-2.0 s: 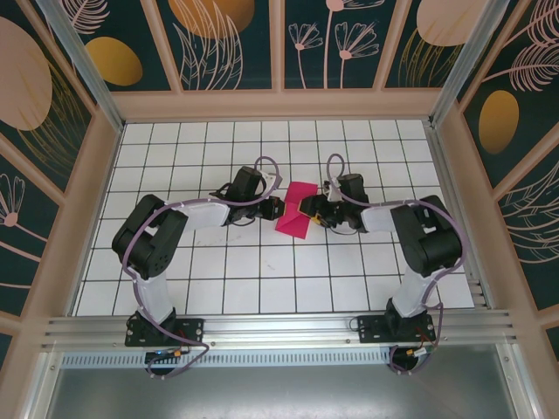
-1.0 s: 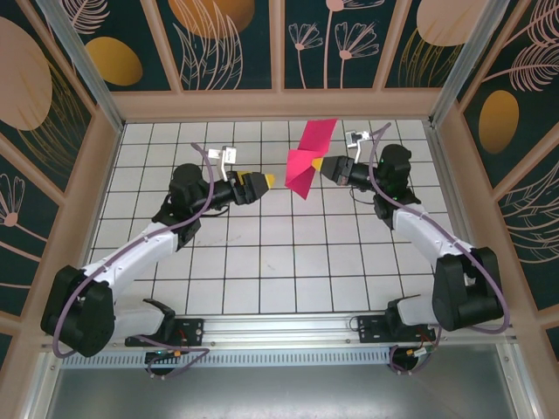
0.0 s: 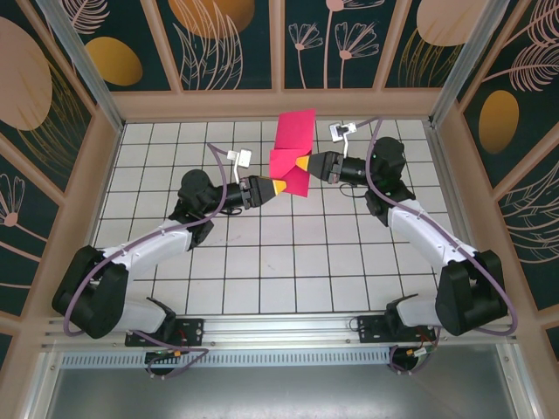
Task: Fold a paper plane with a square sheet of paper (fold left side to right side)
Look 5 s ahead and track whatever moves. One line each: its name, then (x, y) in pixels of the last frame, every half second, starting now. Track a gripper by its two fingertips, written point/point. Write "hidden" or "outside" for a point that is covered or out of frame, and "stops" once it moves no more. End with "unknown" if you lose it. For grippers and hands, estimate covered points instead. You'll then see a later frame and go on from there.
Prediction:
pink paper sheet: (293, 153) (291, 157) (266, 160) (250, 176) (272, 203) (277, 209) stops
robot's left gripper: (284, 184)/(285, 185) (284, 186)/(284, 186) (269, 184)/(270, 184) (251, 205)/(252, 205) (268, 226)/(269, 226) (292, 206)/(314, 213) (234, 203)/(254, 197) (246, 208)/(261, 202) (252, 212)/(266, 207) (261, 212)/(270, 207) (265, 210)/(266, 209)
robot's right gripper: (297, 161)/(297, 161) (297, 166)/(298, 166) (351, 167)/(365, 173) (380, 187)/(398, 197) (380, 195)/(399, 207) (366, 197)/(385, 209) (298, 193)/(315, 200) (274, 179)/(291, 185) (276, 184)/(292, 189) stops

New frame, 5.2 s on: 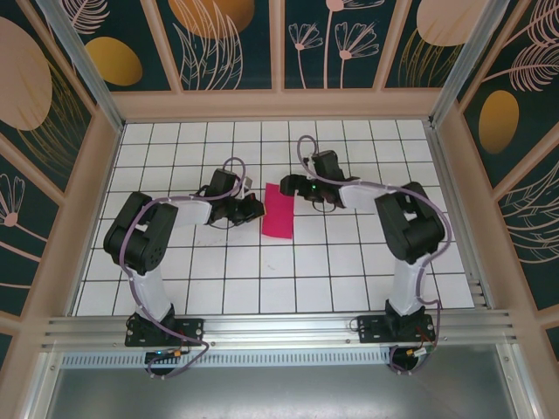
robot's left gripper: (265, 213)/(265, 213) (271, 216)/(271, 216) (271, 216)/(272, 215) (271, 215)/(271, 215) (254, 212)/(263, 208) (252, 210)/(263, 205) (253, 213)/(264, 208) (253, 216)/(265, 210) (258, 220)/(269, 214) (266, 225)/(275, 221) (269, 224)/(273, 223)
robot's right gripper: (282, 187)/(302, 191) (279, 238)/(301, 223) (268, 249)/(285, 229) (272, 235)/(275, 233) (279, 237)/(279, 236) (284, 222)/(302, 209) (282, 200)/(299, 201) (278, 194)/(294, 195) (280, 196)/(296, 196) stops

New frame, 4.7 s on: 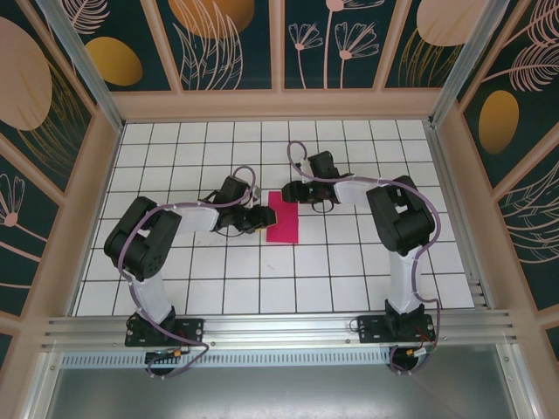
robot's left gripper: (267, 225)/(276, 221) (271, 223)/(271, 223) (272, 222)/(273, 222) (272, 224)/(272, 224) (272, 224)/(272, 224) (272, 224)/(273, 224) (266, 226)/(274, 222) (260, 202)/(269, 198) (280, 197)/(286, 195) (284, 203)/(288, 202) (284, 203)/(287, 202)
robot's right gripper: (284, 197)/(295, 197) (282, 197)/(297, 196) (280, 229)/(298, 214) (276, 254)/(291, 234) (271, 243)/(282, 228) (277, 236)/(277, 235) (278, 235)/(278, 234) (278, 236)/(279, 235) (279, 238)/(279, 237) (278, 235)/(279, 235) (286, 229)/(287, 228)

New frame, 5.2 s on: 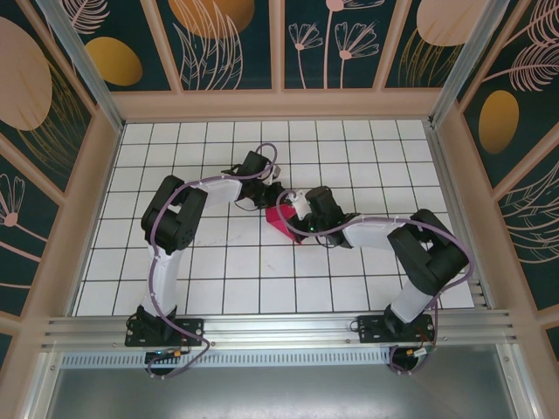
robot's left gripper: (284, 203)/(287, 202) (284, 203)/(287, 202) (284, 203)/(287, 202) (285, 203)/(287, 202) (285, 203)/(287, 202) (282, 200)/(289, 198) (266, 202)/(269, 201) (278, 221)/(281, 220) (276, 223)/(279, 222) stops

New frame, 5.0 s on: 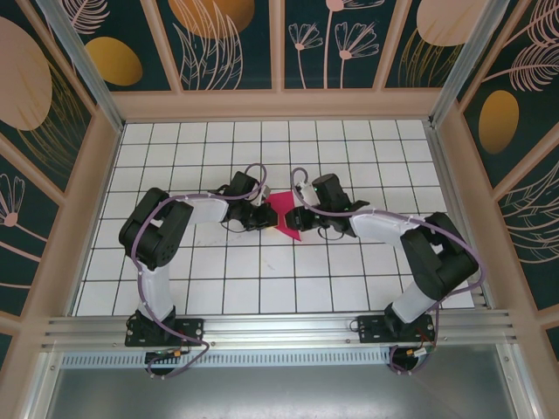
robot's left gripper: (276, 225)/(278, 224) (276, 225)/(278, 224) (276, 225)/(278, 224) (276, 224)/(278, 224) (277, 224)/(278, 224) (277, 224)/(279, 223) (277, 223)/(279, 222) (281, 216)/(282, 215) (289, 230)/(290, 230) (288, 232)/(288, 232) (277, 222)/(278, 221)
robot's right gripper: (286, 220)/(292, 219) (283, 235)/(288, 234) (284, 237)/(289, 236) (289, 241)/(292, 241) (296, 245)/(297, 245) (288, 230)/(289, 231) (294, 240)/(295, 240) stops

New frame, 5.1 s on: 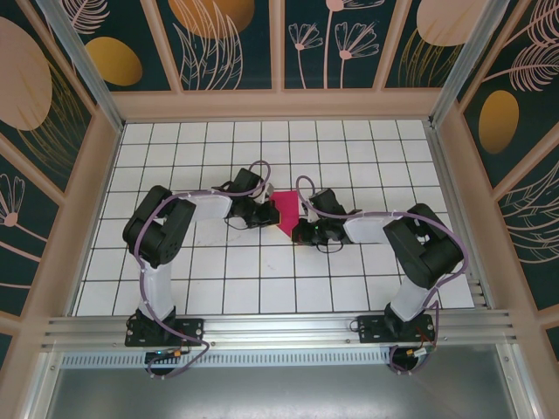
pink paper sheet: (285, 213) (285, 212) (285, 213) (287, 217) (288, 217) (289, 216) (293, 217) (297, 218) (300, 218) stops
robot's left gripper: (277, 221)/(278, 221) (271, 217)/(272, 217) (260, 209)/(266, 208) (248, 210)/(260, 205) (254, 216)/(264, 210) (257, 218)/(268, 212) (269, 221)/(280, 216) (273, 222)/(284, 217) (275, 223)/(285, 217) (279, 220)/(289, 214) (283, 224)/(292, 218)
robot's right gripper: (294, 239)/(294, 240) (295, 241)/(295, 241) (296, 242)/(296, 242) (299, 232)/(311, 233) (294, 223)/(305, 222) (303, 220)/(304, 220) (307, 222)/(307, 222) (311, 225)/(312, 225) (310, 222)/(311, 222) (312, 218)/(312, 218) (313, 218)/(314, 219)

